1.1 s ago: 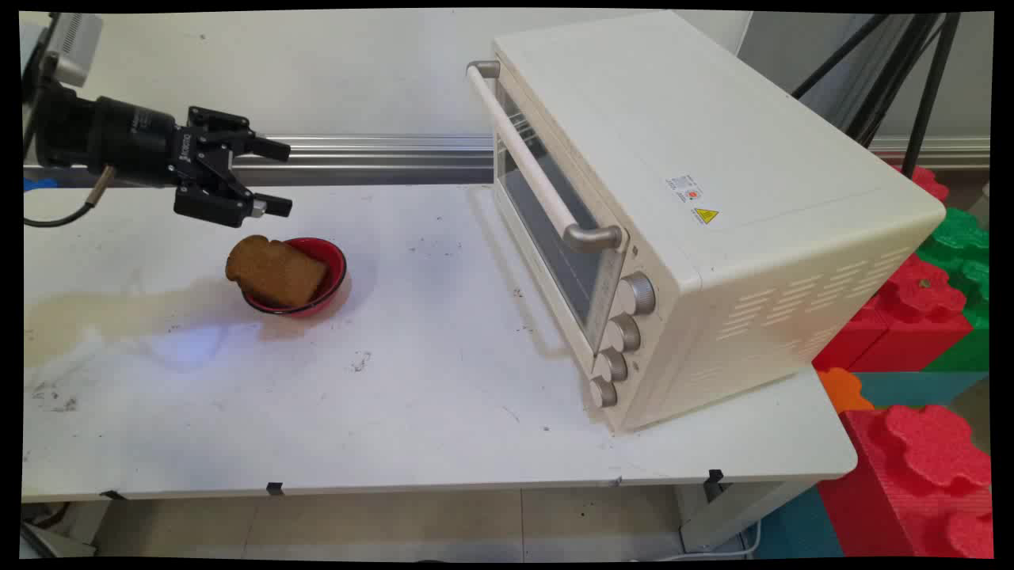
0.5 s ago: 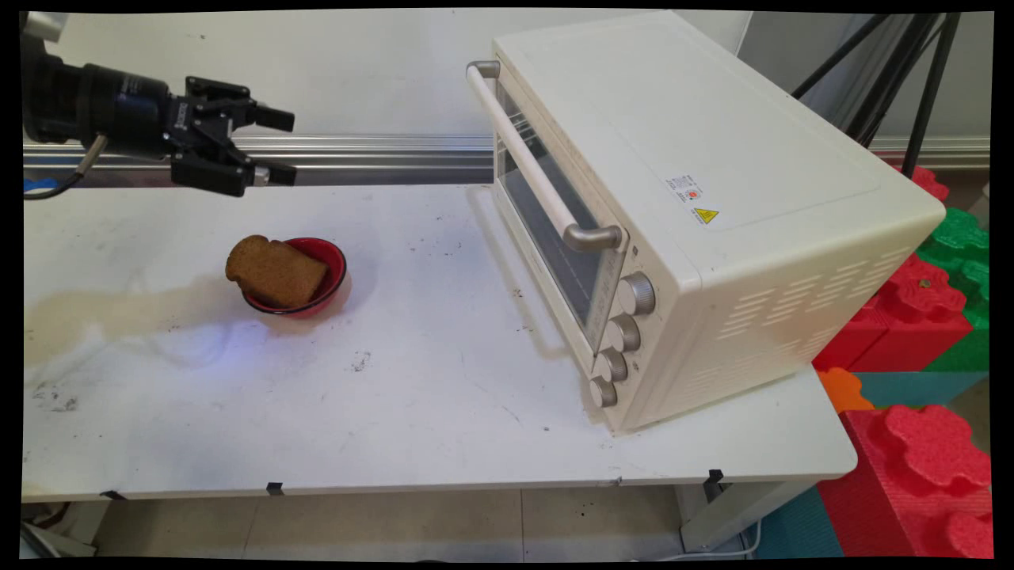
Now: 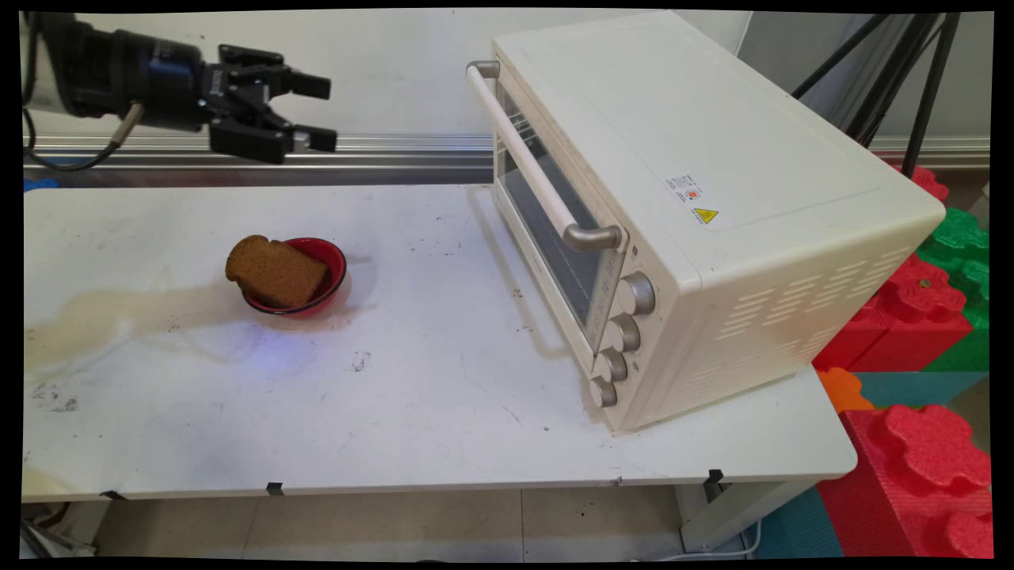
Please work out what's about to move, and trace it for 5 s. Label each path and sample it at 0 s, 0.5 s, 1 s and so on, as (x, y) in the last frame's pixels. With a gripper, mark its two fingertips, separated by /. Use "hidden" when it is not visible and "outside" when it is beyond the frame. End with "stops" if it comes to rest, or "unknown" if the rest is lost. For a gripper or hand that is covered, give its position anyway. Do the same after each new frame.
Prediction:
black two-finger gripper: (336, 141)/(330, 89) (392, 117)/(380, 66) (437, 121)/(421, 73) (481, 127)/(461, 81) (522, 133)/(498, 90) (531, 134)/(511, 98) (530, 118)/(516, 114) (529, 114)/(517, 123) (528, 117)/(516, 127) (522, 124)/(510, 133) (510, 135)/(499, 143)

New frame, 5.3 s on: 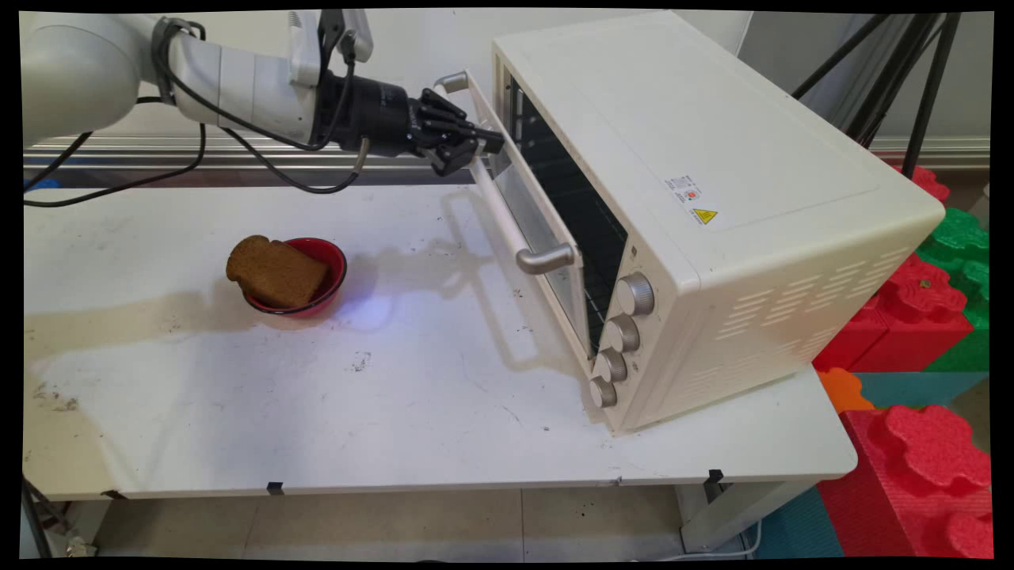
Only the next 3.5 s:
toaster oven glass door with handle: (526, 214) (511, 221) (497, 231) (479, 246) (469, 256) (466, 265) (463, 274) (461, 279)
black two-finger gripper: (502, 142)/(491, 150) (478, 161)/(469, 169) (453, 184)/(445, 192) (422, 213)/(416, 221) (409, 235)/(403, 243) (403, 249)/(397, 257) (396, 263)/(391, 271) (393, 271)/(388, 279)

